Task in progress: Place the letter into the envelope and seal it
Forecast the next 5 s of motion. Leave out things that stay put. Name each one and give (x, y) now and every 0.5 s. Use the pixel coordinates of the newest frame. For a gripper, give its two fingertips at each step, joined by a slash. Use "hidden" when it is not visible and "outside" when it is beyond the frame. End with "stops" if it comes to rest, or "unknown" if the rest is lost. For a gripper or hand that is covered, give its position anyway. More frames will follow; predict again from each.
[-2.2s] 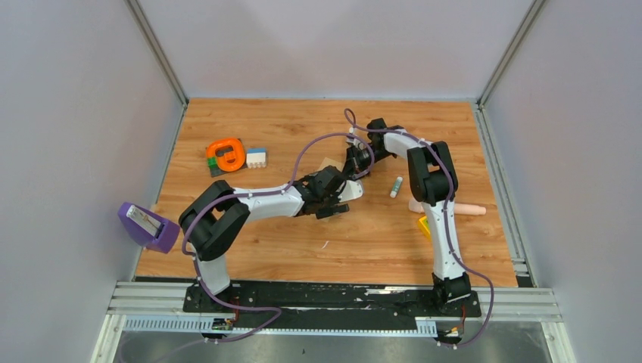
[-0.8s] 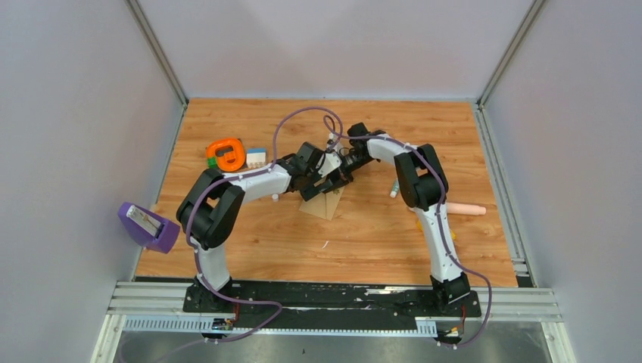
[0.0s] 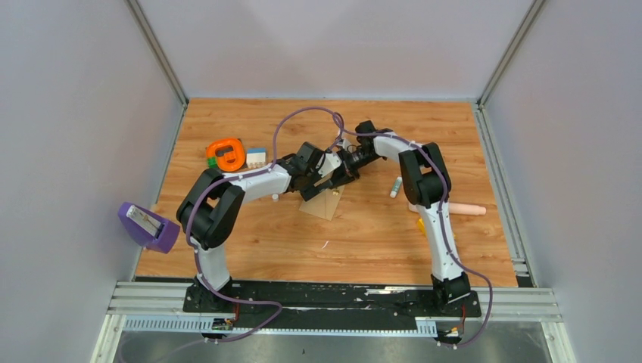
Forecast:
robot's left gripper: (295, 170)/(310, 191) (295, 170)/(310, 191) (294, 168)/(309, 190) (298, 157)/(315, 178) (300, 164)/(317, 185) stops
robot's right gripper: (329, 187)/(330, 187) (326, 190)/(326, 190) (326, 191)/(326, 191) (326, 192)/(326, 192) (325, 191)/(326, 191) (326, 186)/(326, 186) (329, 178)/(329, 179) (334, 173)/(340, 174) (332, 177)/(332, 177) (327, 189)/(327, 189) (327, 190)/(327, 190)

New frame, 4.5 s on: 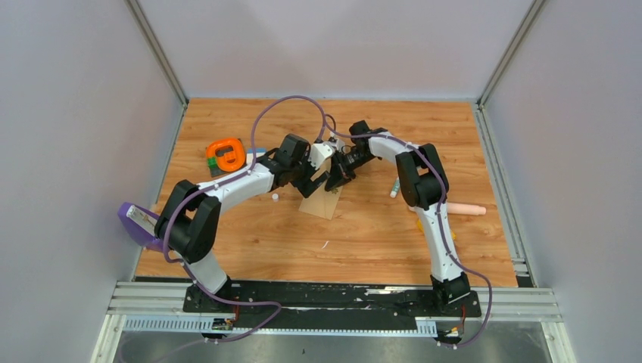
robot's left gripper: (298, 169)/(315, 188) (299, 170)/(315, 189) (301, 181)/(314, 191) (299, 186)/(314, 198) (311, 191)/(320, 210) stops

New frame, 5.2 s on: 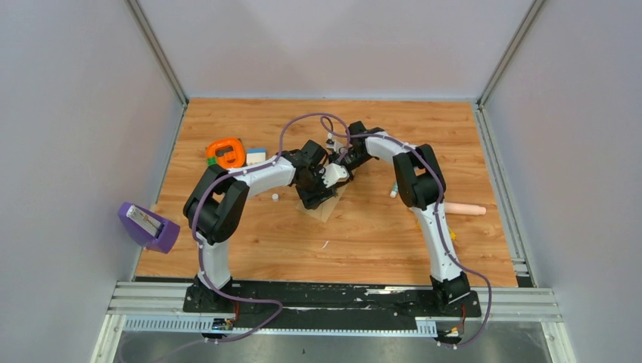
robot's left gripper: (310, 194)/(317, 209) (310, 194)/(317, 209) (310, 194)/(317, 209) (310, 194)/(317, 209) (310, 194)/(317, 209) (310, 194)/(317, 209) (310, 194)/(317, 209) (310, 194)/(317, 209) (311, 191)/(322, 212) (296, 154)/(311, 176) (273, 151)/(290, 175)
robot's right gripper: (325, 192)/(325, 192) (323, 196)/(323, 196) (324, 192)/(324, 192) (329, 186)/(329, 187) (331, 184)/(331, 184) (332, 183)/(333, 183) (334, 182)/(334, 182) (337, 168)/(338, 169) (371, 144)/(373, 145) (403, 144)/(422, 139) (408, 175)/(425, 152)

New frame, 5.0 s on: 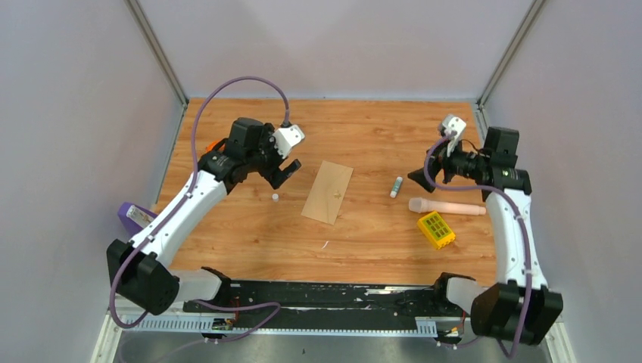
green and white glue stick: (396, 187) (396, 187) (396, 187) (396, 187) (395, 187) (393, 187) (391, 188) (378, 178) hidden hidden hidden
robot's left gripper: (273, 151)/(290, 175) (269, 168)/(285, 191) (265, 168)/(282, 191) (265, 171)/(281, 192) (264, 171)/(281, 192) (263, 171)/(280, 192) (264, 173)/(280, 194) (274, 144)/(291, 162) (317, 146)/(333, 153) (336, 163)/(350, 170) (339, 168)/(350, 174)
robot's right gripper: (407, 175)/(425, 152) (411, 184)/(413, 153) (406, 186)/(396, 165) (408, 186)/(398, 169) (403, 189)/(393, 175) (401, 185)/(395, 177) (399, 186)/(396, 182) (386, 177)/(383, 172) (368, 170)/(367, 165) (354, 172)/(353, 167) (353, 173)/(353, 167)

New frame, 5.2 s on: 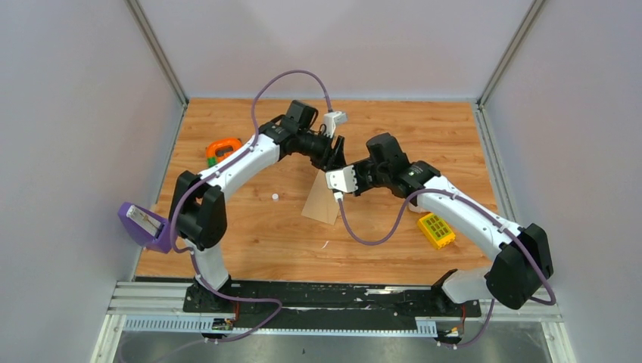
robot's left gripper: (342, 171)/(350, 176) (345, 177)/(349, 180) (344, 177)/(351, 182) (345, 179)/(350, 182) (346, 182)/(351, 186) (346, 184)/(349, 186) (342, 187)/(343, 190) (342, 195)/(342, 199) (340, 190)/(340, 194) (336, 181)/(337, 186) (337, 184)/(338, 188)
robot's right gripper: (351, 175)/(350, 169) (354, 174)/(353, 168) (352, 175)/(351, 169) (352, 180)/(351, 175) (352, 180)/(351, 175) (355, 196)/(348, 165) (377, 191)/(375, 154) (366, 209)/(358, 173) (356, 197)/(349, 175) (346, 183)/(345, 185) (345, 178)/(344, 181)

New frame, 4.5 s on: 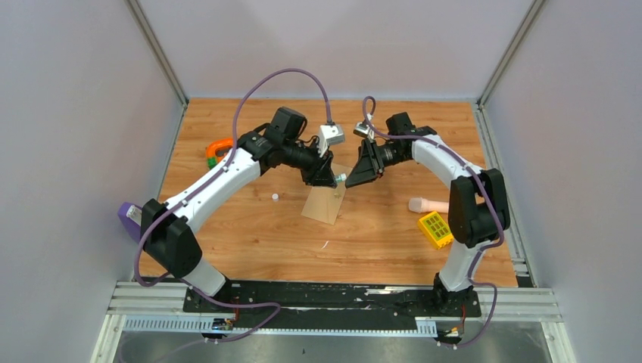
green and white glue stick: (335, 180) (336, 181) (336, 181) (341, 186) (343, 196) (336, 190) (337, 188) (338, 188) (338, 189) (338, 191) (342, 192)
robot's left gripper: (336, 181)/(337, 186) (337, 184)/(338, 188) (336, 184)/(338, 189) (345, 189)/(345, 193) (347, 199)/(347, 202) (340, 197)/(341, 200) (334, 185)/(336, 189) (337, 191)/(339, 195) (337, 192)/(339, 196) (337, 192)/(339, 197) (342, 197)/(344, 201)
robot's right gripper: (346, 182)/(345, 185) (345, 178)/(344, 181) (344, 178)/(344, 180) (350, 179)/(350, 176) (357, 188)/(355, 177) (356, 181)/(354, 166) (346, 182)/(347, 186) (345, 182)/(346, 185) (347, 180)/(348, 183) (345, 185)/(345, 187) (348, 187)/(349, 187)

